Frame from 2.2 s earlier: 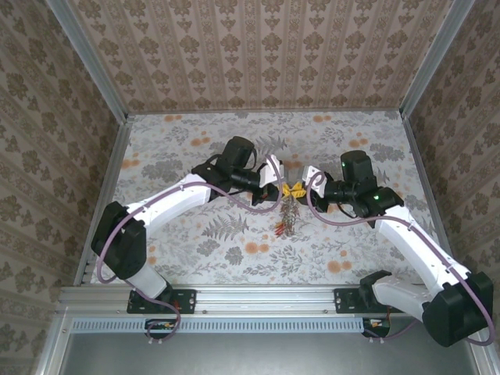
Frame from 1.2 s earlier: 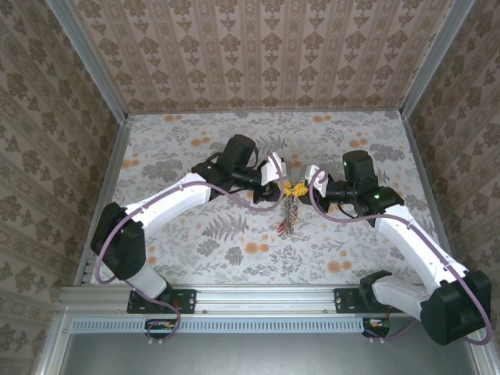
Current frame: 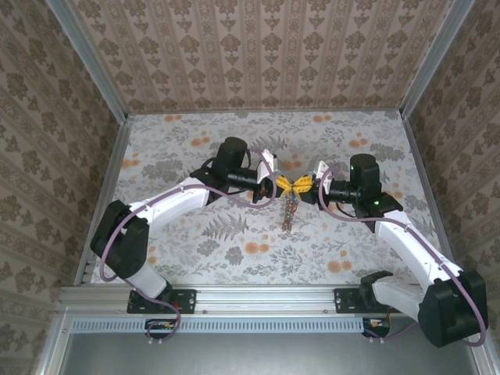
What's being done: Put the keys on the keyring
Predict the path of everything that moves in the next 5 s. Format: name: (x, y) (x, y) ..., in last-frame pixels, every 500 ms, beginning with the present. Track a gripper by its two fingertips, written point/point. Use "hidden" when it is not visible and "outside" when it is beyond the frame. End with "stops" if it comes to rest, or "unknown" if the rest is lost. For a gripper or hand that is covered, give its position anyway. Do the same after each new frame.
metal keyring disc with tagged keys: (290, 211) (280, 209) (252, 210) (263, 222) (275, 219) (278, 220) stops
robot's left gripper: (290, 189)/(290, 189) (276, 191)/(276, 191) (250, 189)/(250, 189) (275, 206)/(275, 206) (287, 201)/(287, 201) (297, 200)/(297, 202) (265, 164)/(274, 179) (185, 159)/(213, 169) (155, 169)/(185, 171) (162, 170)/(190, 174) (167, 162)/(194, 169)
robot's right gripper: (293, 189)/(294, 185) (304, 182)/(311, 171) (305, 184)/(313, 174) (312, 182)/(321, 173) (327, 178)/(339, 173) (335, 174)/(348, 170) (340, 169)/(369, 165) (340, 177)/(368, 176) (335, 181)/(363, 178) (330, 180)/(356, 178) (333, 172)/(359, 171)

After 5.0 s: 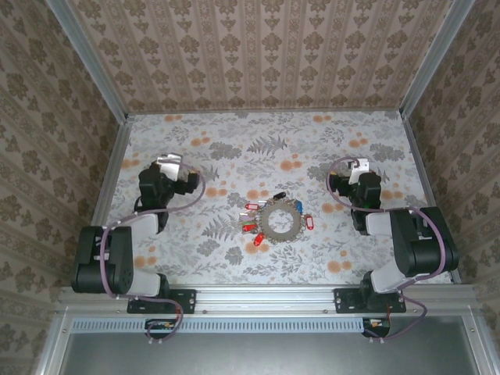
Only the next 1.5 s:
robot's left gripper: (168, 162)/(194, 169) (173, 167)/(199, 176) (157, 180)/(183, 183) (154, 176)/(181, 178)

